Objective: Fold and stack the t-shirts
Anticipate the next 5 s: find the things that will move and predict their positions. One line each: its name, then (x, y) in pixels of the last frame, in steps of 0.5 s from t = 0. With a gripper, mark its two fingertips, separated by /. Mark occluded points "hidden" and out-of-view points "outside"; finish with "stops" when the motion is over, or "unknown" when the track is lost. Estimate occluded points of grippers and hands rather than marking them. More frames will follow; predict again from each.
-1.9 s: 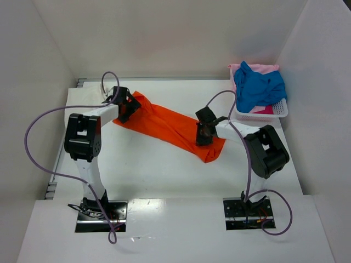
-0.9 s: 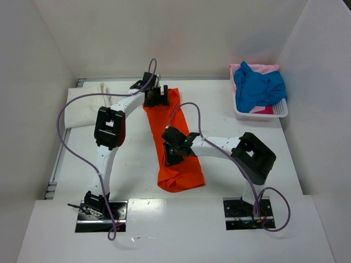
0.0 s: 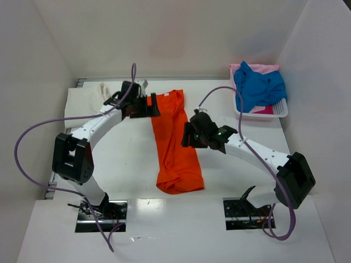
orange t-shirt: (174, 142) (174, 142) (174, 142) (175, 142) (176, 143) (177, 145) (178, 145) (178, 144) (170, 137) (167, 135) (167, 134)
robot's left gripper: (144, 116)/(159, 114) (147, 130)/(162, 128) (151, 132)/(165, 129) (152, 134)/(166, 131) (155, 137)/(167, 135) (157, 135)/(169, 132) (159, 139)/(170, 135) (161, 136)/(164, 135) (155, 127)/(155, 127) (149, 123)/(155, 121) (133, 126)/(146, 121)
robot's right gripper: (182, 144)/(193, 145) (172, 170)/(182, 169) (171, 173)/(177, 172) (175, 171)/(175, 171) (187, 178)/(187, 178) (189, 183)/(196, 183) (181, 174)/(188, 174) (179, 175)/(183, 175) (173, 174)/(177, 173) (161, 163)/(167, 161) (162, 135)/(163, 135)

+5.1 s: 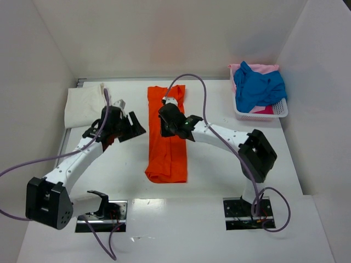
robot's left gripper: (134, 137)/(145, 133) (140, 156)/(151, 152) (144, 168)/(154, 164) (149, 172)/(156, 169) (150, 171)/(151, 171) (144, 179)/(148, 177) (137, 173)/(143, 168) (137, 173)/(142, 169) (138, 173)/(144, 169) (144, 172)/(144, 171) (147, 174)/(147, 174)
robot's right gripper: (161, 132)/(162, 132) (152, 128)/(152, 128) (153, 132)/(153, 132) stops

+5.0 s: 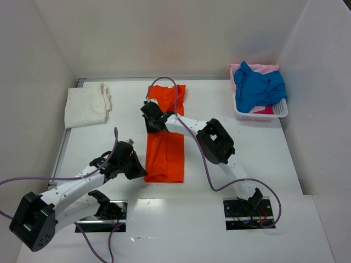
robot's left gripper: (147, 174)/(147, 174) (152, 179)/(153, 179) (145, 166)/(155, 162) (149, 149)/(163, 145) (144, 127)/(155, 122) (151, 122)/(161, 119) (156, 116)/(160, 115) stops
robot's right gripper: (150, 131)/(150, 131) (150, 130)/(150, 130) (155, 129)/(161, 128) (161, 122)/(178, 122) (175, 157)/(181, 156) (171, 168)/(179, 167) (169, 169)/(176, 169) (170, 172)/(173, 171) (173, 174)/(173, 174) (179, 175)/(179, 175) (178, 179)/(179, 179)

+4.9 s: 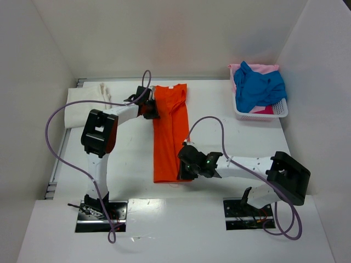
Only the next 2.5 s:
robot's left gripper: (158, 118)/(159, 117) (150, 114)/(161, 113) (147, 125)/(160, 124) (147, 160)/(158, 157) (149, 176)/(161, 173) (148, 181)/(159, 178)
robot's right gripper: (178, 179)/(178, 179) (177, 167)/(190, 168) (184, 164)/(201, 166) (184, 169)/(197, 171) (184, 172)/(194, 173) (184, 172)/(190, 173)

